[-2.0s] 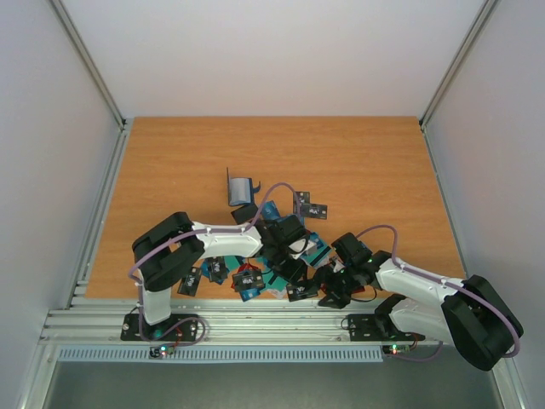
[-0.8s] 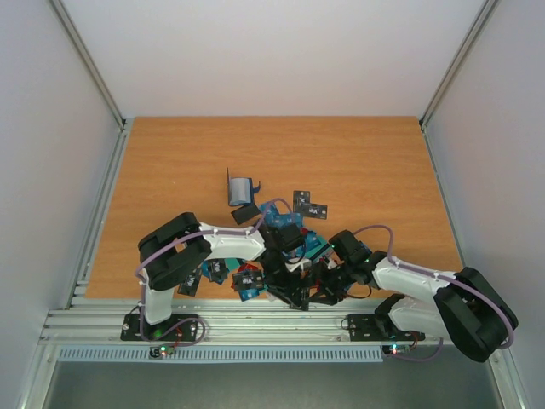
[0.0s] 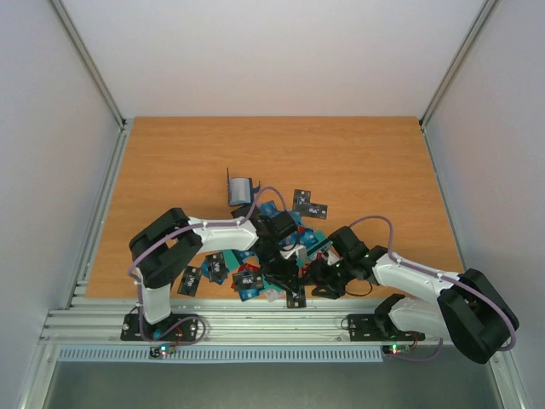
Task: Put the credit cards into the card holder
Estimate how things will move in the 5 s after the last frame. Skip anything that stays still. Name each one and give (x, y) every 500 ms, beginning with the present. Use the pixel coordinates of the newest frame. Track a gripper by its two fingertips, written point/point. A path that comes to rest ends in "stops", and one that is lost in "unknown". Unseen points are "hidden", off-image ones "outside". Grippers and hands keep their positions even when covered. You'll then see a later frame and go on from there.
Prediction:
black credit card: (295, 294) (295, 294) (294, 296) (293, 293) (291, 288) (292, 284) (300, 271) (286, 231) (271, 210) (265, 203) (261, 197)
robot's left gripper: (291, 292)/(299, 294) (291, 287)/(298, 289) (292, 289)/(298, 291) (292, 290)/(298, 291) (290, 289)/(296, 290) (290, 269)/(298, 271) (273, 247)/(282, 248) (255, 214)/(261, 214) (259, 203)/(261, 204) (262, 203)/(262, 203) (262, 198)/(262, 198)
robot's right gripper: (299, 289)/(311, 292) (299, 303)/(312, 304) (294, 302)/(305, 303) (295, 301)/(298, 301) (294, 298)/(294, 298) (297, 290)/(297, 290) (303, 278)/(303, 278) (290, 234)/(290, 234) (277, 219)/(277, 219) (273, 215)/(273, 215) (272, 206)/(276, 203)

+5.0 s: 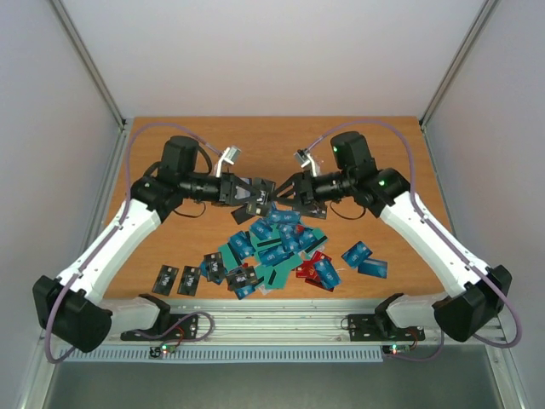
black credit card: (261, 197) (240, 191) (228, 190) (211, 192) (205, 193) (211, 197) (225, 200) (230, 200) stops
dark blue card holder: (241, 190) (241, 190) (235, 192) (227, 193) (222, 191) (218, 191) (235, 195) (242, 196) stops
robot's left gripper: (260, 196)/(260, 196) (245, 189)/(245, 189) (232, 178)/(232, 178) (214, 191)/(214, 191) (209, 191)/(209, 191) (209, 193)/(209, 193) (229, 199)/(229, 199) (233, 200)/(233, 200) stops
robot's right gripper: (272, 203)/(277, 200) (258, 182)/(267, 180) (253, 175)/(262, 176) (241, 169)/(249, 172) (227, 176)/(236, 179) (222, 183)/(230, 186) (246, 179)/(256, 181) (245, 185)/(254, 187) (240, 189)/(249, 191) (242, 194)/(251, 196) (238, 193)/(246, 195)

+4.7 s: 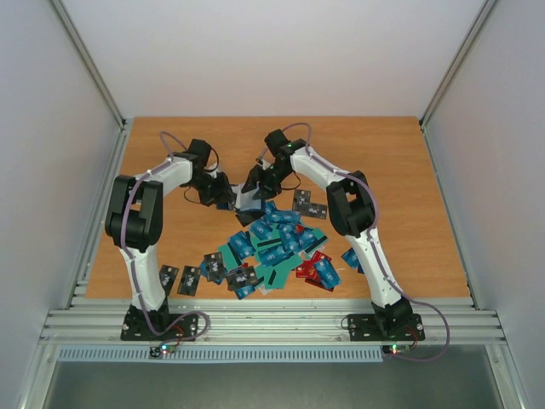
black credit card: (232, 200) (233, 201) (232, 200) (222, 194) (218, 191) (225, 190) (228, 203) (229, 197) (232, 191) (235, 186) (237, 185)
robot's left gripper: (235, 201)/(235, 201) (237, 202)/(237, 202) (235, 200)/(235, 200) (220, 190)/(220, 190) (217, 188)/(217, 188) (225, 190)/(225, 190) (230, 203)/(230, 203) (231, 197)/(231, 197) (233, 190)/(233, 190) (236, 185)/(236, 185) (240, 185)/(240, 185)
robot's right gripper: (242, 195)/(251, 197) (233, 193)/(241, 195) (229, 193)/(237, 195) (225, 188)/(231, 191) (216, 187)/(223, 191) (223, 186)/(230, 191) (225, 184)/(232, 189) (228, 180)/(235, 186) (245, 175)/(252, 178) (254, 190)/(262, 192) (255, 191)/(262, 194)

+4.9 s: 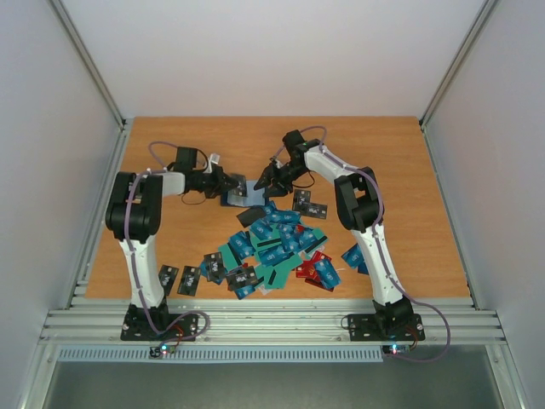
black credit card: (237, 185) (238, 189) (237, 193) (237, 192) (239, 190) (243, 189) (247, 188) stops
robot's left gripper: (240, 184)/(240, 184) (240, 189)/(240, 189) (240, 193)/(240, 193) (242, 192)/(242, 192) (244, 189)/(244, 189) (246, 189)/(246, 189) (252, 187)/(252, 187) (252, 188)/(254, 186) (247, 191)/(254, 186) (240, 194)/(251, 189) (245, 193)/(254, 189)

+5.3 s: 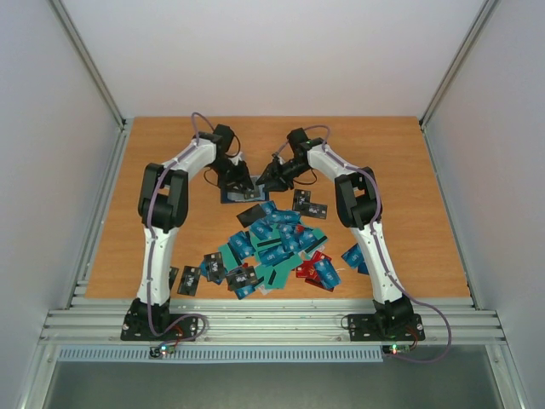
robot's left gripper: (247, 192)/(255, 189) (248, 190)/(257, 188) (250, 189)/(259, 189) (251, 188)/(259, 188) (252, 184)/(262, 186) (249, 185)/(263, 186) (245, 173)/(259, 171) (236, 174)/(248, 174) (239, 180)/(239, 180) (230, 190)/(237, 189) (245, 178)/(245, 178)

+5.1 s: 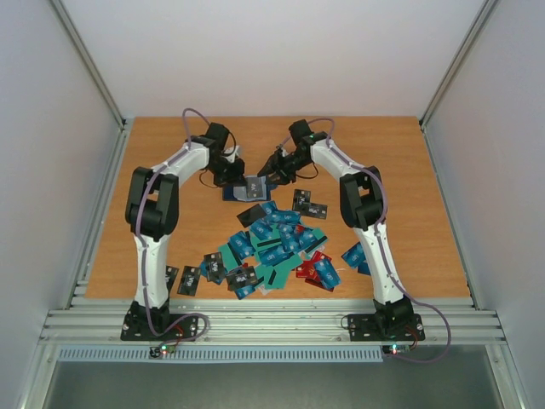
robot's left gripper: (248, 184)/(248, 184) (249, 185)/(249, 185) (249, 189)/(249, 189) (249, 189)/(249, 189) (249, 189)/(249, 189) (249, 187)/(249, 187) (240, 174)/(241, 174) (228, 183)/(229, 183) (203, 201)/(217, 197) (195, 238)/(214, 233) (212, 256)/(231, 254)
robot's right gripper: (258, 177)/(264, 181) (257, 180)/(263, 184) (255, 181)/(261, 184) (256, 184)/(262, 187) (251, 185)/(257, 187) (249, 183)/(256, 185) (241, 183)/(248, 185) (235, 183)/(241, 185) (231, 178)/(237, 180) (268, 193)/(279, 193) (310, 254)/(324, 254)

